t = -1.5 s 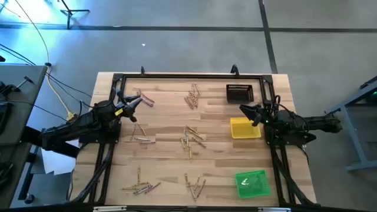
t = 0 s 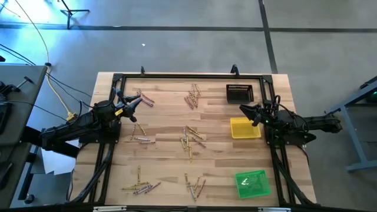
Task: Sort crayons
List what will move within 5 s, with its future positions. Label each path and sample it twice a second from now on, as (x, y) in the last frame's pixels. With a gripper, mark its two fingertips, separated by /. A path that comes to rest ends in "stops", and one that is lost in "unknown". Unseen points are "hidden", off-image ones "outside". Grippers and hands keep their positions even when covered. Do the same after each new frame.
robot's right gripper: (240, 107)/(240, 105) (240, 107)/(240, 105) (240, 107)/(240, 105) (240, 107)/(240, 105) (240, 107)/(240, 105) (240, 107)/(240, 105) (240, 107)/(240, 105) (240, 107)/(240, 105) (242, 104)/(242, 102) (246, 98)/(247, 98) (247, 97)/(247, 97)

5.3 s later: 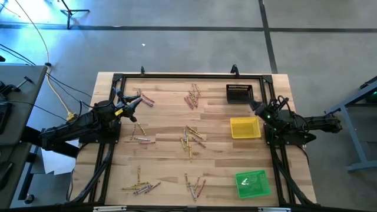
robot's right gripper: (246, 98)/(246, 98) (251, 91)/(252, 90) (231, 82)/(235, 81) (204, 84)/(208, 83) (197, 89)/(201, 88) (196, 91)/(201, 90) (198, 89)/(202, 88) (196, 90)/(200, 89) (196, 91)/(200, 91) (198, 92)/(202, 92) (202, 92)/(203, 92)

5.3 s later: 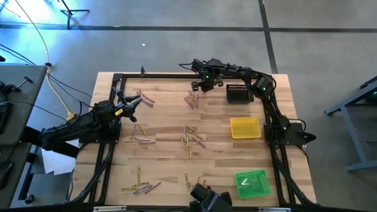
robot's right gripper: (206, 92)/(206, 92) (210, 91)/(210, 91) (225, 78)/(225, 77) (239, 94)/(240, 93) (240, 95)/(240, 95) (241, 95)/(242, 92) (227, 86)/(230, 84) (206, 94)/(209, 93) (199, 95)/(203, 94) (197, 97)/(200, 96) (200, 100)/(203, 98)

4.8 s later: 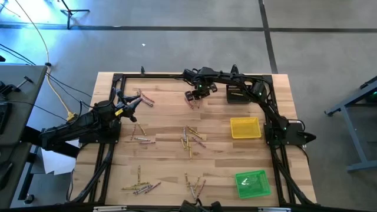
pink crayon: (199, 101) (202, 104) (203, 106) (205, 106) (213, 105) (234, 117) (242, 124) stops
robot's right gripper: (198, 99)/(201, 98) (202, 102)/(205, 101) (202, 104)/(202, 104) (202, 103)/(202, 102) (212, 103)/(212, 103) (235, 119)/(236, 118) (240, 125)/(240, 125) (240, 127)/(241, 124) (217, 113)/(219, 111) (195, 98)/(198, 96) (190, 99)/(193, 97)

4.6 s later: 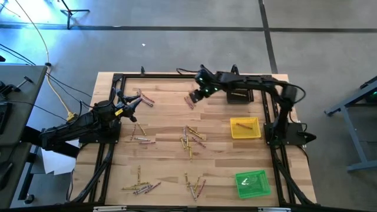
robot's right gripper: (194, 97)/(197, 96) (189, 98)/(192, 96) (192, 100)/(196, 98) (195, 103)/(197, 102) (195, 98)/(197, 97) (192, 91)/(195, 90) (192, 91)/(195, 90) (194, 89)/(198, 89) (192, 89)/(195, 88) (193, 90)/(196, 89) (204, 91)/(206, 90)

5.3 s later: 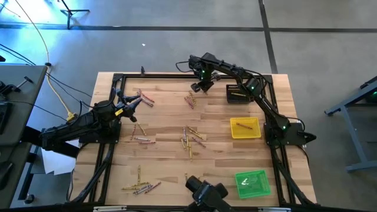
pale pink crayon: (203, 90) (201, 92) (202, 89) (209, 92) (237, 113) (238, 122) (240, 130) stops
robot's right gripper: (206, 92)/(207, 91) (203, 94)/(203, 94) (205, 92)/(205, 91) (214, 97)/(214, 96) (243, 118)/(243, 118) (247, 127)/(248, 126) (246, 128)/(246, 125) (228, 113)/(229, 110) (202, 98)/(204, 96) (196, 99)/(198, 98) (195, 98)/(197, 97)

